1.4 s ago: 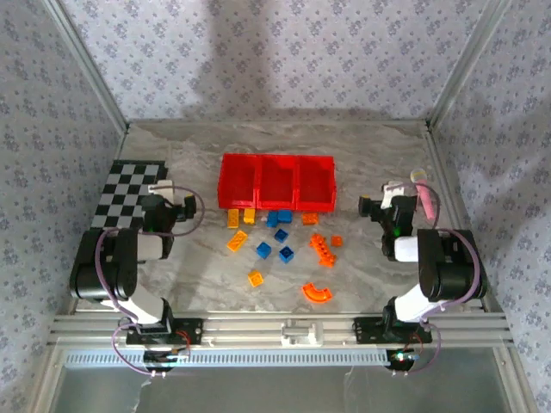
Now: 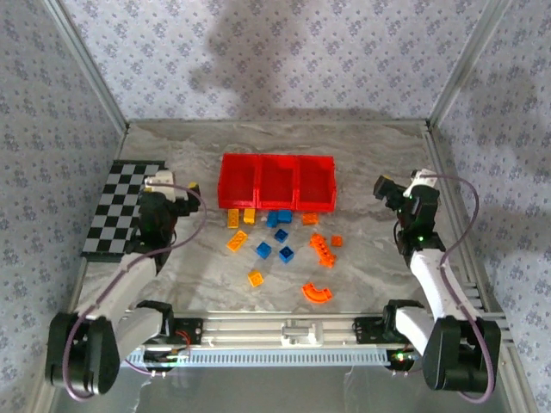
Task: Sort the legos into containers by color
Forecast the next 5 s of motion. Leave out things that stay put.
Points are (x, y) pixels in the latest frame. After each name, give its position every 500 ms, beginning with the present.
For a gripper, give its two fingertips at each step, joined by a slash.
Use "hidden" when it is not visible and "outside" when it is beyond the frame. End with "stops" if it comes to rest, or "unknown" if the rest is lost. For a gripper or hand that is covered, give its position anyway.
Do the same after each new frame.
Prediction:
long orange lego piece: (322, 250) (322, 250) (322, 250) (322, 250) (322, 250) (322, 250) (321, 240) (320, 196) (317, 181) (315, 179) (317, 184)
robot's left gripper: (156, 188)/(189, 185) (176, 212)/(208, 211) (181, 218)/(213, 218) (179, 217)/(212, 217) (178, 218)/(210, 217) (177, 218)/(210, 217) (176, 219)/(208, 218) (178, 220)/(210, 219) stops
robot's right gripper: (385, 178)/(414, 189) (323, 221)/(350, 223) (314, 248)/(337, 244) (315, 253)/(334, 247) (316, 256)/(332, 250) (315, 254)/(327, 249) (317, 251)/(325, 247) (313, 186)/(322, 185) (313, 180)/(321, 180) (310, 179)/(317, 179) (307, 176)/(322, 176)

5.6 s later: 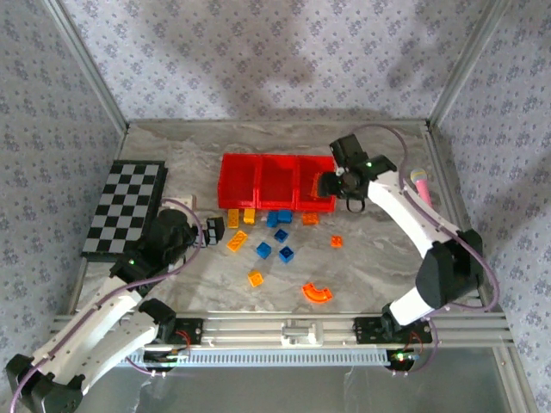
small square orange brick: (337, 241) (337, 241) (337, 241) (337, 241) (337, 241) (330, 206) (318, 185) (309, 191) (307, 194) hidden (307, 194)
robot's right gripper: (324, 190)/(347, 192) (334, 226)/(357, 229) (326, 237)/(346, 239) (329, 240)/(343, 242) (332, 240)/(340, 240) (323, 201)/(331, 201) (313, 181)/(320, 181) (306, 175)/(320, 176) (303, 189)/(321, 188) (302, 267)/(324, 256) (304, 295)/(324, 277)

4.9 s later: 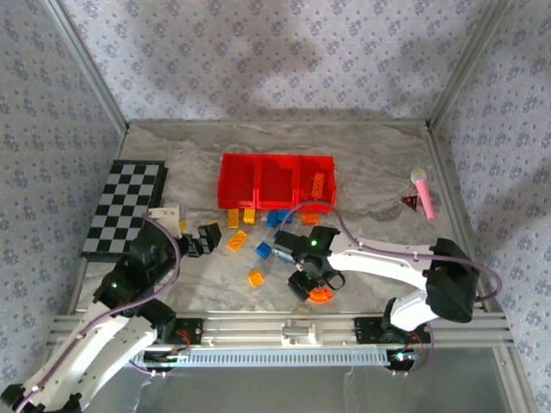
curved orange lego piece: (317, 293) (317, 293) (317, 294) (317, 289) (318, 260) (319, 218) (317, 176) (313, 174) stops
robot's left gripper: (186, 223)/(215, 223) (184, 225)/(213, 224) (184, 225)/(213, 224) (183, 225)/(212, 224) (181, 226)/(211, 224) (183, 226)/(213, 225) (183, 226)/(213, 225) (185, 227)/(215, 226) (221, 225)/(251, 233) (272, 232)/(296, 254) (276, 242)/(292, 259)
robot's right gripper: (304, 292)/(324, 275) (303, 300)/(322, 281) (298, 302)/(315, 286) (302, 299)/(313, 289) (306, 293)/(313, 287) (306, 212)/(315, 210) (308, 162)/(315, 162) (301, 160)/(317, 161) (313, 170)/(335, 170) (348, 194)/(375, 198) (359, 202)/(386, 210)

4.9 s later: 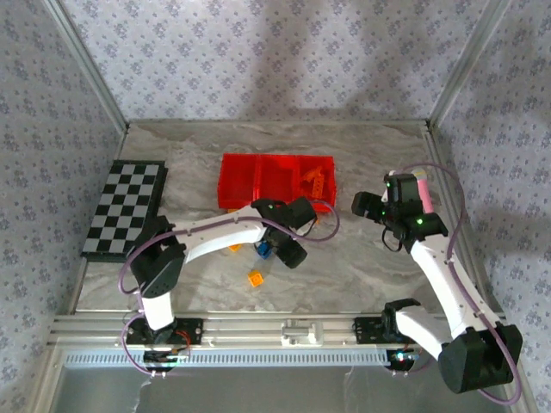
blue square brick: hidden (286, 254) (284, 253) (283, 251) (283, 245) hidden hidden (280, 180) stops
robot's left gripper: (276, 240)/(293, 258) (278, 244)/(293, 259) (279, 244)/(291, 254) (283, 248)/(288, 252) (283, 232)/(289, 237) (263, 175)/(271, 178) (272, 168)/(280, 170) (265, 173)/(281, 176) (256, 190)/(278, 198) (251, 239)/(270, 251) (256, 245)/(274, 255)
robot's right gripper: (359, 202)/(386, 210) (360, 202)/(386, 210) (359, 202)/(386, 210) (359, 203)/(386, 211) (361, 203)/(388, 211) (362, 202)/(389, 211) (364, 204)/(391, 212) (366, 206)/(394, 215) (366, 207)/(393, 215) (361, 214)/(387, 223) (361, 213)/(387, 222)

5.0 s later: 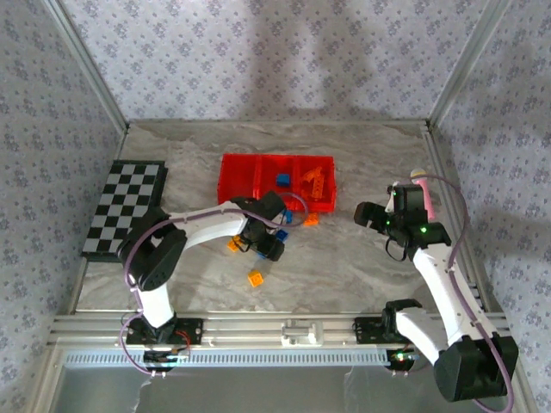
blue square brick: (263, 250) (266, 242) (267, 237) hidden (278, 184) (283, 193) (284, 194) hidden hidden hidden hidden
robot's left gripper: (256, 245)/(274, 255) (262, 246)/(270, 250) (271, 201)/(279, 205) (270, 165)/(278, 168) (268, 174)/(279, 178) (262, 175)/(283, 182) (245, 180)/(272, 188) (234, 223)/(262, 232) (266, 227)/(287, 239) (271, 229)/(289, 238) (275, 233)/(288, 239)
robot's right gripper: (361, 213)/(387, 222) (360, 213)/(386, 222) (360, 212)/(387, 221) (361, 216)/(387, 225) (361, 221)/(387, 230) (362, 221)/(388, 231) (347, 218)/(373, 224) (328, 223)/(355, 226) (337, 216)/(364, 220) (341, 217)/(368, 221) (342, 217)/(369, 222)

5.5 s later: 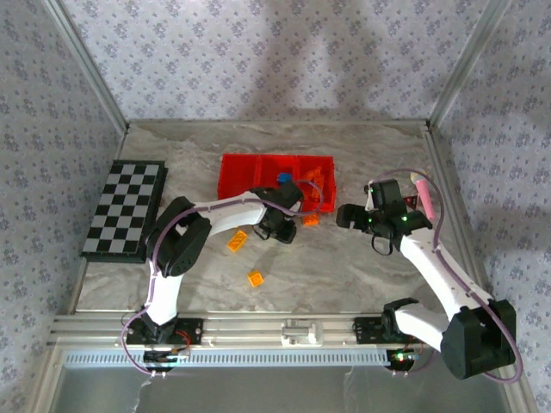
robot's left gripper: (279, 235)/(287, 238) (278, 210)/(286, 213) (273, 165)/(282, 168) (269, 170)/(282, 173) (265, 169)/(283, 173) (249, 171)/(276, 178) (236, 189)/(263, 194) (235, 193)/(262, 198) (235, 193)/(262, 198) (235, 195)/(262, 200) (234, 198)/(261, 202)
robot's right gripper: (342, 217)/(369, 222) (343, 216)/(370, 221) (344, 216)/(371, 221) (342, 219)/(369, 224) (325, 227)/(351, 231) (315, 223)/(341, 226) (303, 211)/(328, 213) (299, 210)/(324, 209) (302, 218)/(325, 214) (303, 221)/(321, 217) (308, 219)/(321, 216)

